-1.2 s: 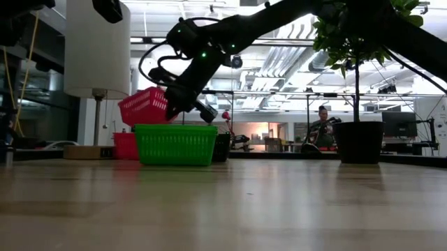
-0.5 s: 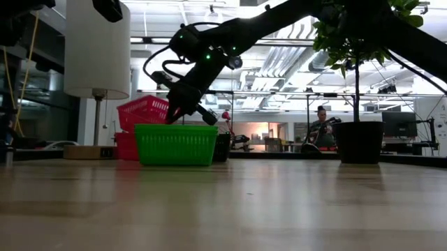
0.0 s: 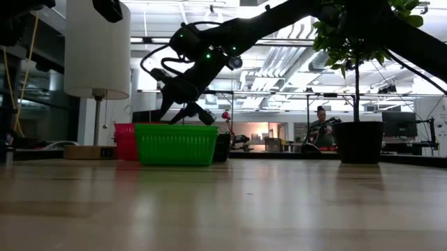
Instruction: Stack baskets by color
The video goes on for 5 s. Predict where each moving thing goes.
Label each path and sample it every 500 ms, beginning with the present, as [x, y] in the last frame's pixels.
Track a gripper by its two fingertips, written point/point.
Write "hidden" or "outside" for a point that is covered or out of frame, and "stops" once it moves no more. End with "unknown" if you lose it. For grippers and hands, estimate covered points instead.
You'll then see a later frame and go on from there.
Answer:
robot's left gripper: outside outside outside outside outside [172, 27]/[172, 27] [161, 11]/[161, 11] [127, 34]/[127, 34] [120, 51]/[120, 51] [114, 59]/[114, 59] [115, 63]/[115, 63]
robot's right gripper: [166, 125]/[159, 119] [179, 115]/[168, 105] [220, 87]/[219, 87] [277, 116]/[277, 116] [287, 4]/[287, 4] [290, 11]/[290, 11] [290, 9]/[290, 9] [290, 10]/[290, 10] [290, 12]/[290, 12] [291, 13]/[291, 13] [318, 15]/[318, 15]

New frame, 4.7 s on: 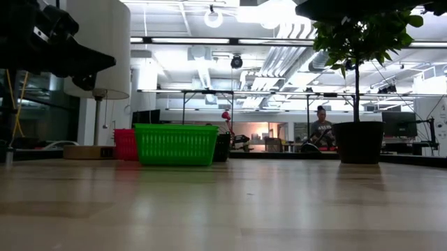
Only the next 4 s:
robot's right gripper: [293, 12]/[293, 12] [333, 35]/[333, 35] [346, 54]/[346, 54] [344, 66]/[344, 66] stops

